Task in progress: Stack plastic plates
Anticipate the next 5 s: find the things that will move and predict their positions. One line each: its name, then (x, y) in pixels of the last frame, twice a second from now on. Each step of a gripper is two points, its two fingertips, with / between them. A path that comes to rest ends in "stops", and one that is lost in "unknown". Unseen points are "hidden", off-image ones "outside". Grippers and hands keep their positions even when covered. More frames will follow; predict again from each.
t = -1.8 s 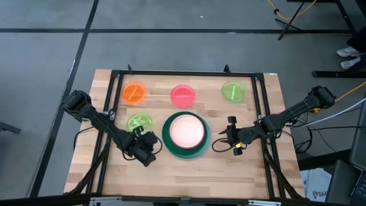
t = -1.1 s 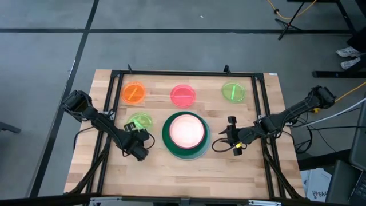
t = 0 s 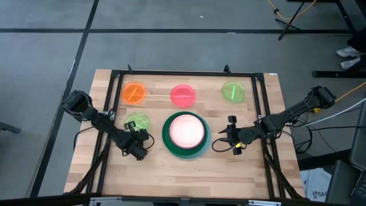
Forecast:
translucent green plate: (137, 124) (145, 123) (153, 123) (164, 124) (176, 126) (182, 128) (188, 131) stops
robot's left gripper: (140, 136)/(140, 136) (148, 136)/(148, 136) (154, 136)/(154, 136) (162, 138)/(162, 138) (172, 139)/(172, 139) (179, 139)/(179, 139) (184, 143)/(184, 143) (182, 142)/(182, 142) (181, 140)/(181, 142) (177, 137)/(177, 140) (156, 119)/(157, 122)

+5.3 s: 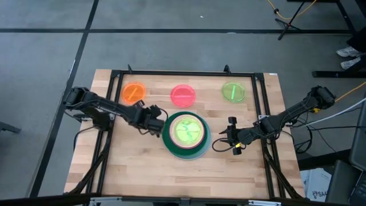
translucent orange plate: (133, 93) (133, 93) (133, 93) (133, 93) (134, 93) (134, 92) (133, 92) (133, 92) (133, 91) (143, 96) (155, 103)
robot's left gripper: (151, 113)/(152, 116) (145, 110)/(147, 112) (141, 104)/(145, 109) (141, 103)/(144, 108) (137, 105)/(141, 109) (136, 102)/(140, 106) (136, 98)/(140, 102) (136, 99)/(139, 101) (137, 100)/(138, 100) (143, 102)/(143, 102) (154, 106)/(154, 106)

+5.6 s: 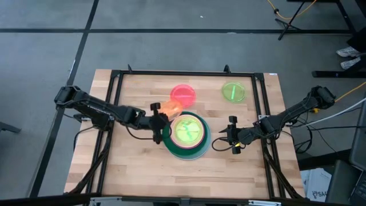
translucent orange plate: (170, 110) (177, 118) (184, 125) (188, 130) stops
robot's left gripper: (169, 121)/(169, 121) (181, 135)/(181, 135) (184, 141)/(184, 141) (183, 139)/(182, 140) (179, 145)/(179, 148) (196, 153)/(196, 157) (198, 154)/(197, 158) (192, 152)/(192, 156) (186, 147)/(185, 151) stops
robot's right gripper: (220, 139)/(219, 133) (220, 139)/(219, 133) (220, 139)/(219, 133) (220, 139)/(219, 133) (219, 135)/(220, 129) (226, 117)/(228, 112) (228, 108)/(230, 103) (227, 106)/(229, 102) (226, 105)/(228, 101) (226, 102)/(229, 98) (223, 102)/(226, 98)

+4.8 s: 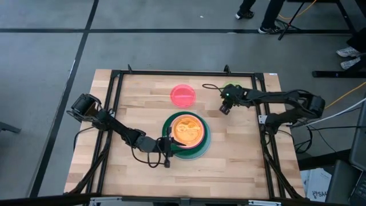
translucent green plate: (233, 92) (229, 93) (226, 93) (221, 96) (213, 107) (206, 118) (199, 127) (195, 130) (191, 129) (189, 129) (188, 128)
robot's right gripper: (224, 102)/(227, 98) (224, 100)/(227, 97) (225, 98)/(226, 98) (218, 104)/(218, 104) (213, 114)/(213, 114) (208, 130)/(208, 130) (208, 138)/(208, 138) (206, 145)/(206, 145) (200, 146)/(200, 146) (196, 138)/(196, 138) (196, 139)/(195, 135)

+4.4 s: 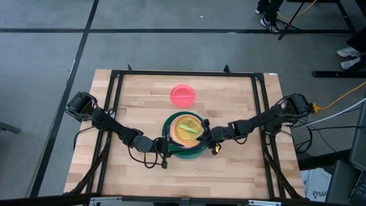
translucent hot pink plate: (183, 96) (183, 96) (183, 96) (183, 96) (183, 96) (183, 96) (184, 97) (186, 99) (187, 100) (190, 98) (195, 99)
robot's right gripper: (197, 139)/(197, 139) (197, 139)/(196, 136) (199, 128)/(198, 123) (201, 101)/(203, 97) (199, 94)/(202, 92) (194, 95)/(196, 92) (194, 95)/(196, 92) (194, 94)/(195, 94) (195, 93)/(195, 93) (197, 89)/(197, 88) (200, 87)/(200, 87)

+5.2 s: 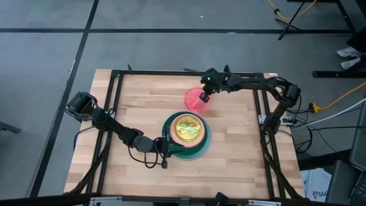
translucent hot pink plate: (197, 100) (201, 105) (200, 105) (200, 105) (201, 102) (203, 98) (202, 100) (198, 109) (195, 119) (188, 126) (187, 131)
robot's right gripper: (203, 89)/(203, 89) (207, 96)/(207, 96) (206, 100)/(208, 97) (207, 98)/(207, 97) (210, 93)/(210, 93) (210, 87)/(210, 87) (210, 86)/(210, 86) (205, 93)/(205, 93) (199, 106)/(199, 106) (193, 114)/(193, 114) (191, 119)/(191, 119)

